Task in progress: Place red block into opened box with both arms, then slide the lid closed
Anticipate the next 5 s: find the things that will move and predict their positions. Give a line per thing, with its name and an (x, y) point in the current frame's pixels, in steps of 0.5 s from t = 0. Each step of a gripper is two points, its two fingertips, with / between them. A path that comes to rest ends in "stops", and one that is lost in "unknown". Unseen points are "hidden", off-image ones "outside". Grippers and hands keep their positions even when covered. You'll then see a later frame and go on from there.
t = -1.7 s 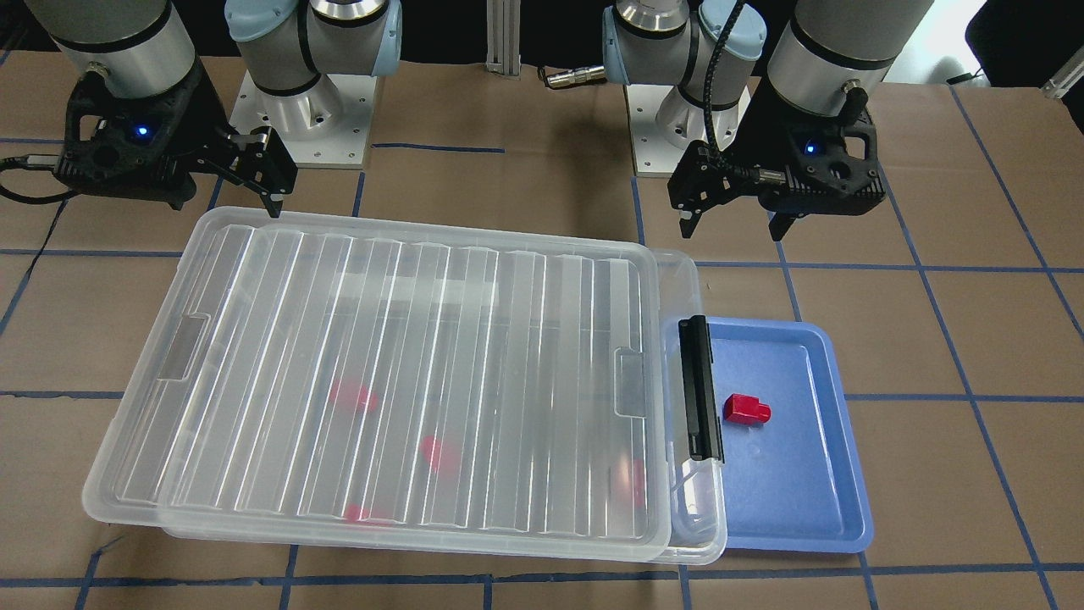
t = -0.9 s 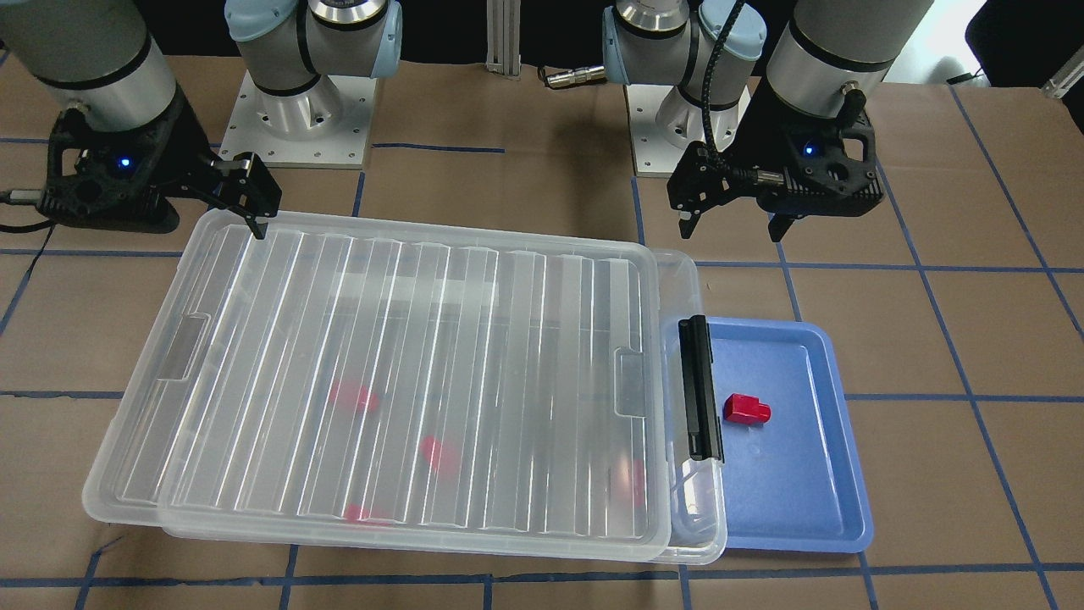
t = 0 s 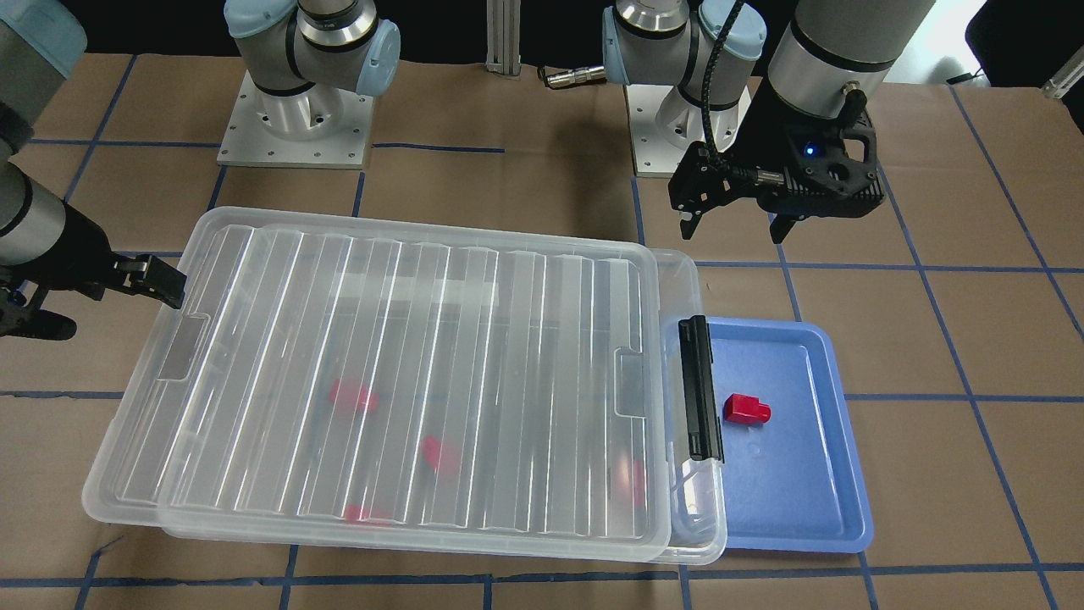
clear plastic lid: (401, 380) (394, 381) (376, 380) (330, 376) (284, 371) (264, 369) stops
red block: (747, 410) (747, 410) (747, 410) (747, 410) (747, 410) (747, 410) (747, 410) (747, 410) (757, 403) (764, 386) (698, 346)
robot's left gripper: (770, 238)/(688, 233) (781, 257)/(700, 229) (799, 280)/(742, 221) (809, 294)/(781, 227) (825, 351)/(801, 285) (799, 406)/(792, 344) (771, 434)/(768, 376) (754, 442)/(753, 388) (754, 430)/(753, 408) (783, 398)/(781, 374) (742, 349)/(736, 324)
robot's right gripper: (177, 300)/(103, 292) (187, 306)/(115, 298) (155, 314)/(79, 309) (103, 304)/(25, 301) (50, 286)/outside (15, 265)/outside (114, 203)/(27, 189) (262, 179)/(179, 163) (283, 188)/(202, 173) (283, 191)/(201, 176) (282, 196)/(199, 181)

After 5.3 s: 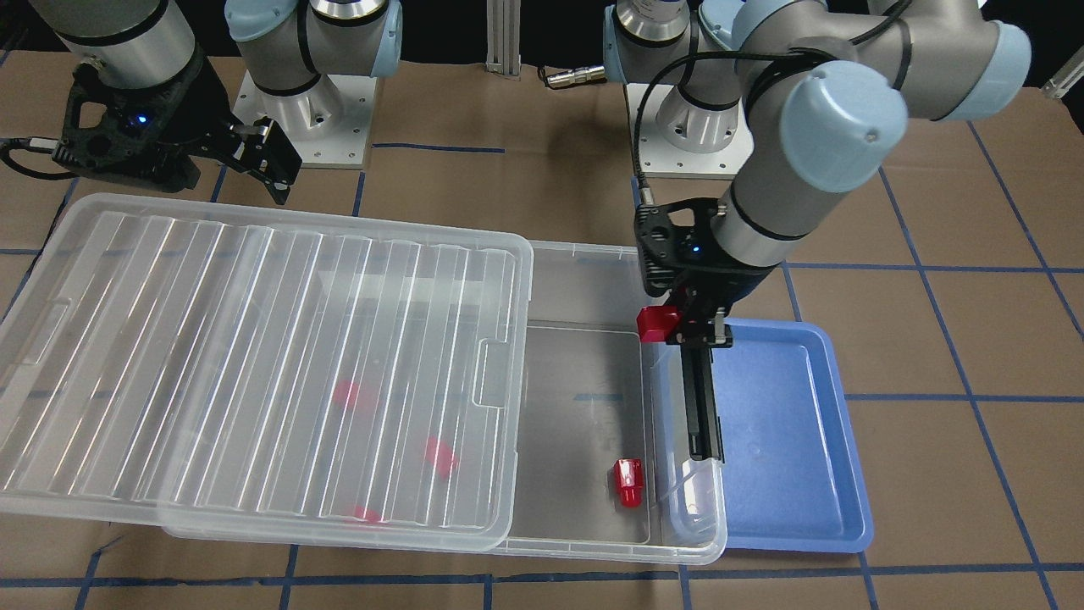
clear plastic lid: (264, 369) (264, 369) (264, 369) (264, 369) (264, 369) (264, 369) (264, 369) (264, 369) (277, 371) (303, 373) (328, 376)
red block: (661, 324) (636, 350) (612, 376) (594, 395) stops
robot's left gripper: (675, 342)/(670, 317) (615, 365)/(612, 341) (603, 394)/(600, 372) (603, 411)/(599, 376) (627, 381)/(617, 315) (676, 313)/(635, 247) (750, 276)/(671, 236) (768, 258)/(683, 251) (767, 247)/(684, 247) stops
robot's right gripper: (282, 197)/(200, 182) (282, 198)/(199, 183) (282, 198)/(200, 183) (282, 198)/(200, 183) (281, 200)/(199, 185) (201, 215)/(116, 208) (38, 243)/outside outside (15, 276)/outside (60, 280)/outside (94, 282)/(24, 281)

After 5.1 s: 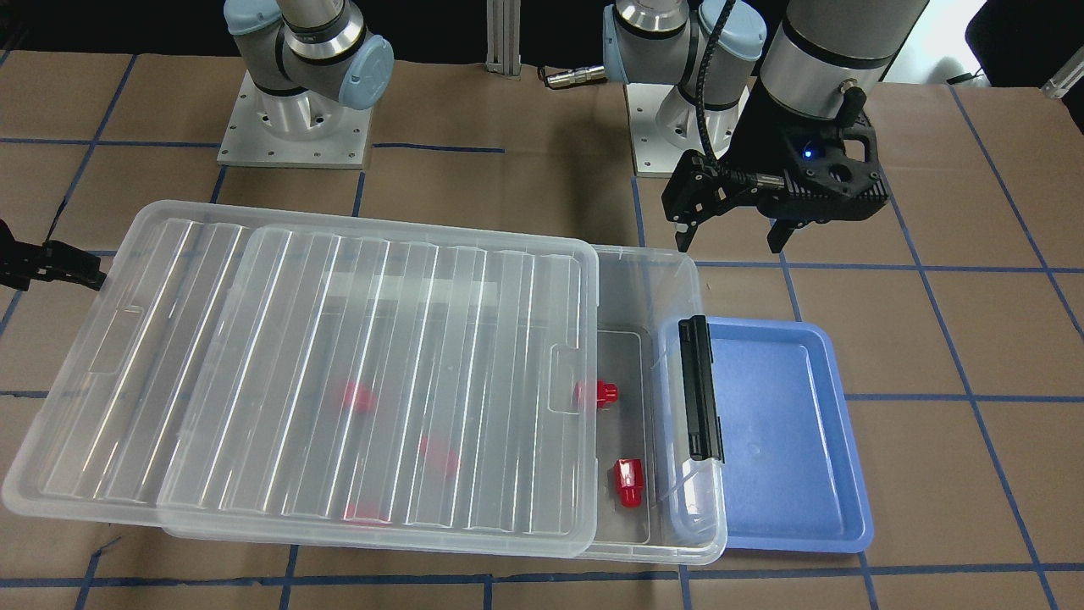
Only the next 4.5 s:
clear plastic lid: (334, 376) (345, 377) (356, 379) (364, 380) (364, 380) (387, 381) (412, 382) (432, 383) stops
robot's right gripper: (102, 283)/(31, 283) (138, 286)/(65, 291) (156, 288)/(84, 295) (173, 287)/(102, 296) (189, 285)/(122, 294) (230, 284)/(166, 295) (262, 280)/(196, 291) (241, 266)/(167, 278) (251, 226)/(170, 226) (284, 189)/(201, 180)

